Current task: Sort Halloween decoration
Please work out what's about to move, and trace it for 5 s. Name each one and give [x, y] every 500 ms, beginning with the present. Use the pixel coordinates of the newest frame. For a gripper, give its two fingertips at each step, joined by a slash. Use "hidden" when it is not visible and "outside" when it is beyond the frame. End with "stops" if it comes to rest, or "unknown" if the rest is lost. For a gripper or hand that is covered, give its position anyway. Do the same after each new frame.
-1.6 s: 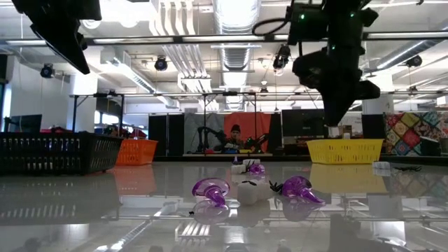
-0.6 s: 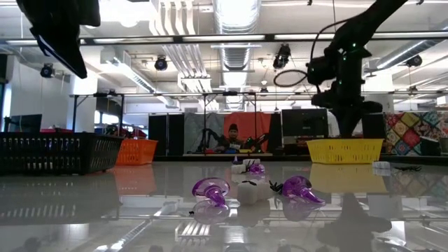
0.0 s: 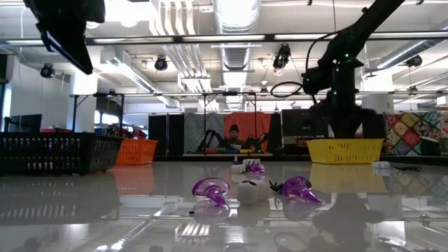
white plastic vampire teeth: [252, 162] [252, 162] [252, 162] [252, 162] [252, 162] [252, 162] [252, 162] [252, 162] [252, 162] [254, 159] [241, 134]
robot's left gripper: [90, 74]/[90, 71] [91, 80]/[91, 78] [88, 78]/[89, 77] [90, 83]/[91, 82] [114, 89]/[116, 90] [157, 103]/[160, 101] [168, 100]/[170, 98] [165, 99]/[167, 97] [162, 103]/[164, 101] [161, 103]/[163, 101] [164, 97]/[164, 93]
robot's right gripper: [343, 148]/[347, 148] [320, 128]/[327, 129] [278, 113]/[283, 117] [273, 111]/[278, 115] [275, 112]/[281, 116] [276, 113]/[280, 116] [268, 129]/[270, 131] [260, 155]/[261, 157] [256, 165]/[257, 166] [258, 168]/[258, 168] [245, 131]/[245, 132]

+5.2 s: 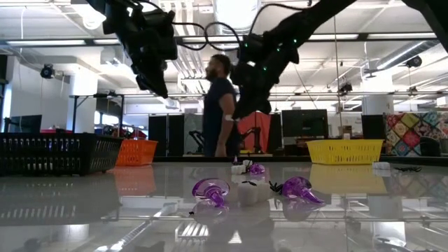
white plastic vampire teeth: [232, 118] [211, 94] [198, 79] [194, 77] [192, 74] [192, 77] [193, 80] [193, 80] [188, 76] [138, 93] hidden
robot's left gripper: [165, 96]/[165, 93] [167, 94]/[166, 91] [169, 95]/[168, 92] [182, 80]/[181, 75] [187, 73]/[185, 64] [190, 72]/[189, 67] [190, 80]/[189, 76] [190, 78]/[190, 78] [186, 77]/[186, 77] [132, 89]/[132, 89] [69, 118]/[69, 118]
robot's right gripper: [235, 121]/[235, 121] [198, 81]/[198, 81] [196, 78]/[196, 79] [193, 76]/[193, 76] [192, 75]/[192, 75] [192, 75]/[192, 75] [193, 77]/[193, 78] [194, 78]/[194, 78] [192, 73]/[195, 78] [216, 75]/[220, 83] [221, 81]/[225, 88]

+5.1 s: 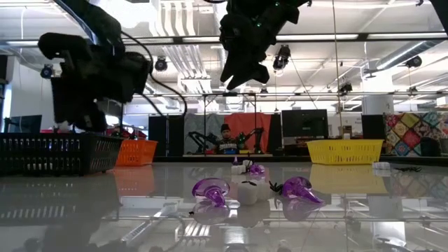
robot's left gripper: [59, 123]/[59, 123] [76, 126]/[72, 117] [76, 113]/[71, 103] [89, 103]/[84, 96] [89, 91]/[84, 85] [88, 90]/[84, 83] [89, 90]/[85, 83] [90, 90]/[86, 83] [92, 89]/[88, 83] stops
robot's right gripper: [223, 82]/[228, 89] [239, 89]/[245, 96] [269, 99]/[275, 102] [280, 117]/[287, 120] [251, 120]/[260, 126] [254, 137]/[265, 143] [254, 151]/[265, 157] [255, 159]/[266, 165] [254, 162]/[264, 169] [256, 180]/[267, 186] [262, 178]/[264, 179]

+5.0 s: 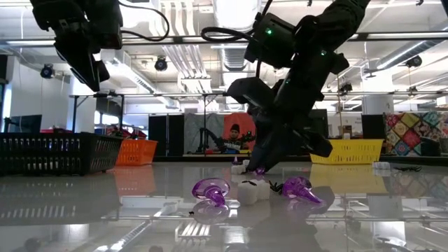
purple translucent witch finger: [259, 169] [293, 130] [328, 119] [342, 131] hidden hidden hidden hidden hidden hidden hidden
robot's left gripper: [95, 89]/[91, 83] [95, 89]/[91, 83] [95, 90]/[91, 83] [92, 90]/[89, 83] [92, 90]/[89, 83] [91, 93]/[90, 86] [107, 97]/[106, 91] [117, 99]/[115, 94] [125, 96]/[123, 91] [122, 97]/[120, 92] [122, 97]/[119, 92]
robot's right gripper: [262, 178]/[264, 179] [292, 135]/[293, 136] [328, 122]/[329, 122] [343, 134]/[345, 134] [348, 146]/[352, 145] [345, 144]/[353, 143] [332, 117]/[341, 118] [328, 102]/[337, 105] [330, 121]/[341, 124] [390, 130]/[401, 129] [414, 150]/[425, 150]

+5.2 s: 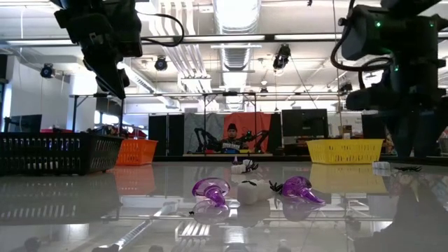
black plastic spider: [408, 169] [406, 168] [403, 167] [393, 166] [372, 166] [346, 169] [346, 169] [339, 169] [332, 169] [327, 169] [326, 169]
robot's right gripper: [413, 160]/[427, 160] [403, 171]/[422, 172] [401, 177]/[417, 177] [411, 185]/[411, 185] [383, 147]/[383, 147] [343, 134]/[343, 135] [337, 155]/[344, 157] [352, 169]/[358, 168] [354, 181]/[359, 179] [318, 159]/[327, 159] [330, 179]/[339, 178]

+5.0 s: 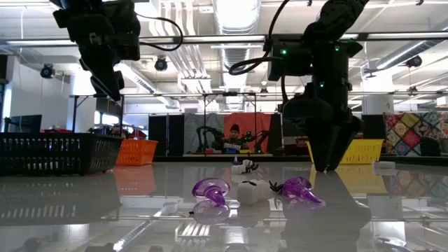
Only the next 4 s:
black plastic spider: [326, 169] [324, 157] [301, 137] [244, 107] [209, 103] [176, 112] [152, 117] [143, 120] [140, 116]
robot's right gripper: [330, 179]/[339, 178] [340, 179]/[340, 179] [303, 142]/[303, 142] [245, 108]/[245, 108] [207, 105]/[207, 105] [169, 114]/[170, 114] [152, 121]/[152, 121] [141, 124]/[141, 124] [137, 115]/[137, 116]

